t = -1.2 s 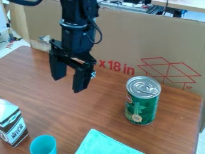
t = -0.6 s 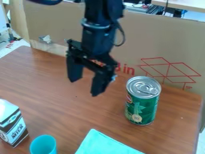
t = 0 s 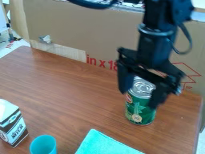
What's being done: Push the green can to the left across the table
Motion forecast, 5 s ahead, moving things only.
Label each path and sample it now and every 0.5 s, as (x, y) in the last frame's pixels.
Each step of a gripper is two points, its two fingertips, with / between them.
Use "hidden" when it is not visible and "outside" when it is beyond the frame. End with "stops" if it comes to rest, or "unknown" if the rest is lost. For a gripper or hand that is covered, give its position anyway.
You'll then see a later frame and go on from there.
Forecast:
green can: (142, 101) (142, 101) (142, 101) (137, 98) (121, 92) (97, 82) (77, 75) (65, 71) (63, 70) stops
black robot gripper: (126, 92)/(153, 107) (153, 110)/(181, 130) (160, 112)/(187, 130) (155, 110)/(180, 126) (137, 103)/(160, 116) (111, 91)/(132, 101) (87, 83)/(108, 90) (67, 78)/(88, 86) (67, 79)/(88, 88) (71, 91)/(96, 106) (71, 113)/(97, 135)

